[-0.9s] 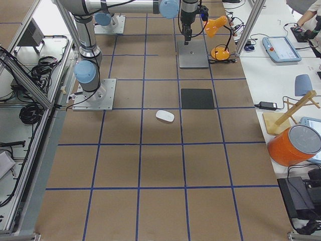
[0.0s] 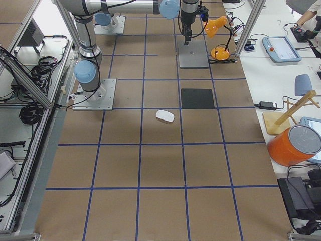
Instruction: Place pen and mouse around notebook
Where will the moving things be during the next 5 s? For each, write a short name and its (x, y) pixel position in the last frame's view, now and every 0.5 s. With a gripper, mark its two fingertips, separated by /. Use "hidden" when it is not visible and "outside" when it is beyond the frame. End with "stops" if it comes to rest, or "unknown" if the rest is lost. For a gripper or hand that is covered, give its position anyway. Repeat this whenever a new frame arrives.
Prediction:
white computer mouse: (165, 116) (165, 116) (165, 116) (165, 116) (165, 116) (165, 116) (165, 115) (165, 115) (177, 107) (191, 99) (197, 95)
pink pen: hidden hidden hidden (165, 9) (165, 9) (165, 9) (165, 9) (165, 9) (167, 7) (168, 5) (174, 7)
robot's left gripper: outside outside outside outside outside outside/(165, 4) (165, 3)/(166, 7) (165, 6)/(166, 10) (165, 8)/(165, 10) (166, 7)/(166, 8) (174, 4)/(175, 5)
robot's right gripper: (184, 35)/(186, 45) (185, 49)/(188, 60) (186, 82)/(187, 95) (183, 101)/(182, 113) (173, 107)/(171, 119) (167, 111)/(164, 122) (166, 112)/(163, 123) (166, 114)/(164, 121) (177, 103)/(176, 111) (195, 94)/(196, 101) (196, 93)/(197, 101)

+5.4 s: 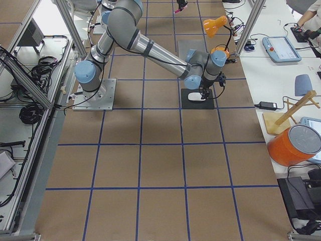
pink pen: (181, 10) (178, 23) (175, 36) (171, 44) (168, 48) (167, 51) (167, 52) stops
robot's left gripper: (180, 10)/(181, 11) (180, 22)/(182, 23) (177, 36)/(179, 37) (171, 44)/(172, 45) (166, 48)/(168, 49) (166, 51)/(168, 51) (165, 52)/(168, 52) (163, 49)/(173, 51) (169, 38)/(179, 42) (173, 21)/(180, 26) outside/(179, 6)
robot's right gripper: (201, 88)/(202, 99) (200, 64)/(203, 75) (182, 40)/(185, 51) (182, 39)/(184, 49) (182, 39)/(183, 49) (182, 40)/(183, 50) stops

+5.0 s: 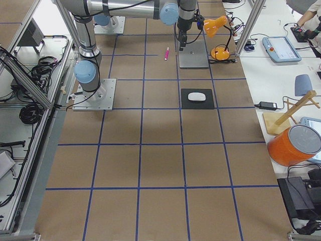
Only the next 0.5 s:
robot's left gripper: outside/(179, 6) outside

